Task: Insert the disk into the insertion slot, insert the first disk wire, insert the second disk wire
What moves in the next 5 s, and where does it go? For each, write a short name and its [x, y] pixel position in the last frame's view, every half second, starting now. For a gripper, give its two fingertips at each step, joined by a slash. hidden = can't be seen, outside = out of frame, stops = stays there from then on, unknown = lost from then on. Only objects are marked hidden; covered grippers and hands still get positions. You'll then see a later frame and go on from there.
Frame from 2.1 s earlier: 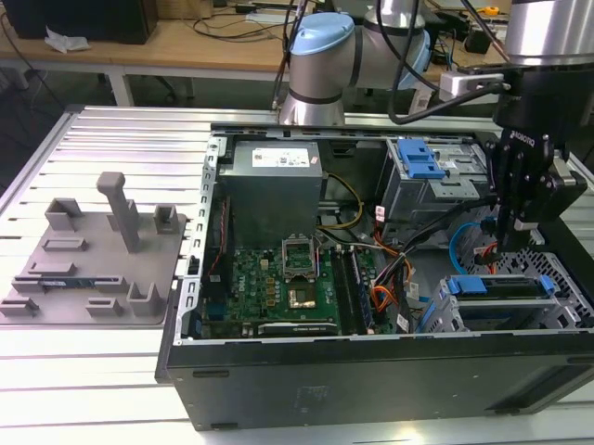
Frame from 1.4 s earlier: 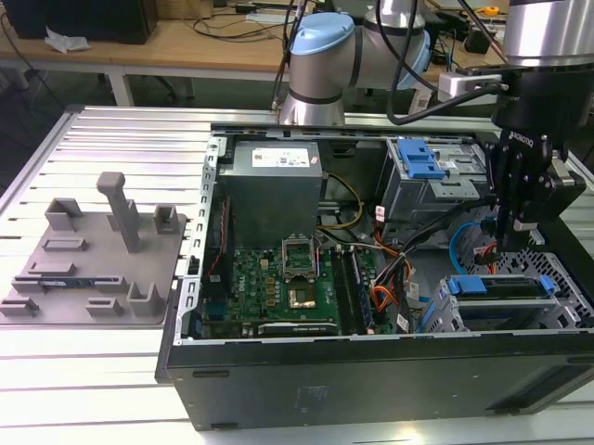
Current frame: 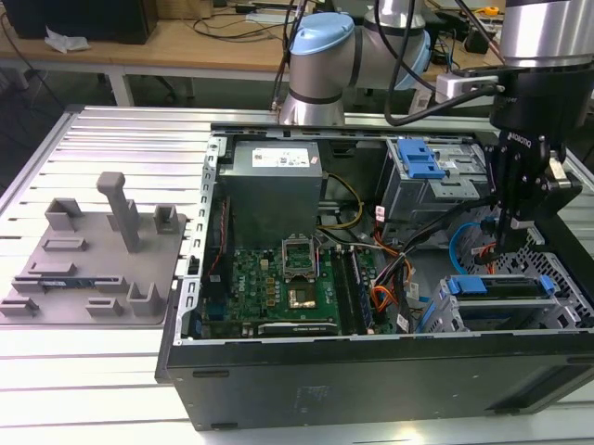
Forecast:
red and orange power cable with black plug: [492, 250] [495, 251] [491, 248] [483, 243] [483, 243] [483, 244] [488, 248] [495, 252] [502, 255] stops
gripper: [509, 242]/[512, 245] [511, 243]/[514, 246] [511, 243]/[514, 246] [495, 230]/[497, 234] [493, 227]/[496, 230] [496, 231]/[499, 235] [506, 241]/[509, 245] [516, 250]/[519, 254] [525, 256]/[528, 261] [527, 260]/[531, 264] [528, 263]/[532, 267]

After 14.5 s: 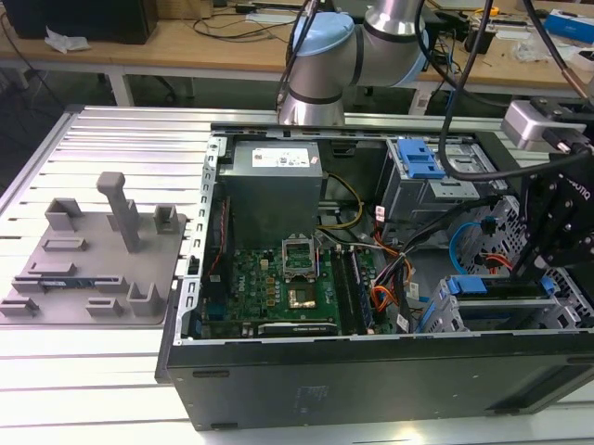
gripper: [526, 271]/[529, 276] [525, 272]/[528, 277] [525, 273]/[527, 278] [525, 274]/[528, 279] [525, 278]/[528, 283] [521, 271]/[533, 289] [531, 259]/[545, 278] [545, 242]/[561, 261] stops

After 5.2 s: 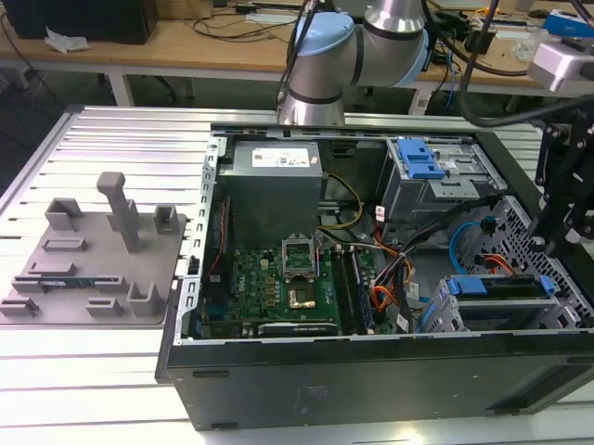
gripper: [545, 240]/[561, 260] [538, 225]/[554, 241] [537, 219]/[554, 231] [525, 211]/[540, 222] [511, 207]/[526, 217] [491, 209]/[505, 220] [481, 210]/[495, 221] [477, 213]/[492, 224] [479, 214]/[494, 225] [480, 217]/[497, 227] [476, 213]/[493, 222]

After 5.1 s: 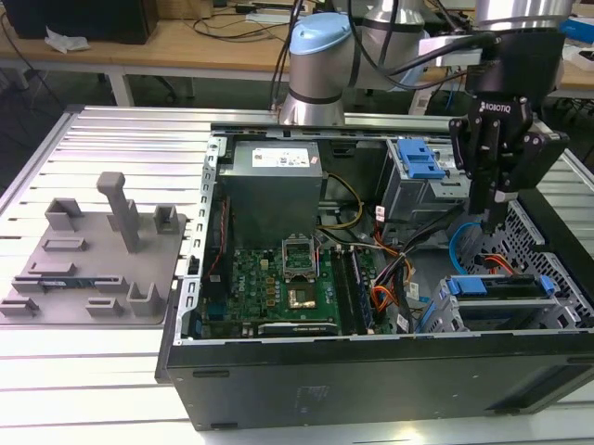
gripper: [476, 214]/[493, 223] [477, 217]/[495, 226] [479, 221]/[497, 228] [476, 221]/[495, 229] [483, 224]/[491, 227] [483, 225]/[491, 227] [485, 225]/[489, 227] [485, 226]/[490, 228] [482, 226]/[486, 228] [480, 228]/[484, 230] [489, 229]/[493, 231]

